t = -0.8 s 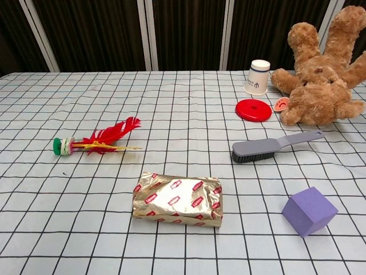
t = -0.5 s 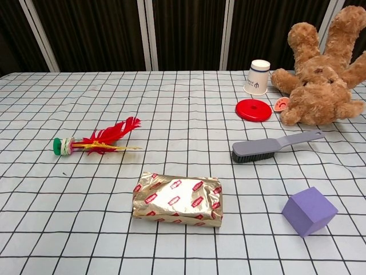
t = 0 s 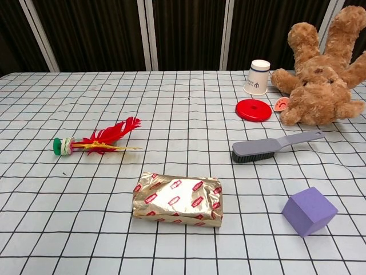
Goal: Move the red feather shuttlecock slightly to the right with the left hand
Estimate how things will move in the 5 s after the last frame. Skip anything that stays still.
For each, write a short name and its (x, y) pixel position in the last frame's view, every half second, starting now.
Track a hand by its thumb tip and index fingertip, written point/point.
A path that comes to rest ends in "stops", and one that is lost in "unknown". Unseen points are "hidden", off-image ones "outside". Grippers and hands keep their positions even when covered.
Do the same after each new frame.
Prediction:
red feather shuttlecock: (97, 140) (97, 140) (97, 140) (97, 140) (97, 140) (97, 140) (104, 135) (119, 126) (139, 116) (131, 119) (129, 119)
left robot hand: outside outside (57, 140)/(66, 116) (109, 144)/(114, 125) (126, 160)/(130, 145) (127, 150)/(128, 143) (129, 131)/(129, 126) (125, 109)/(124, 101) (110, 89)/(108, 73) (103, 104)/(101, 64) (87, 103)/(76, 22)

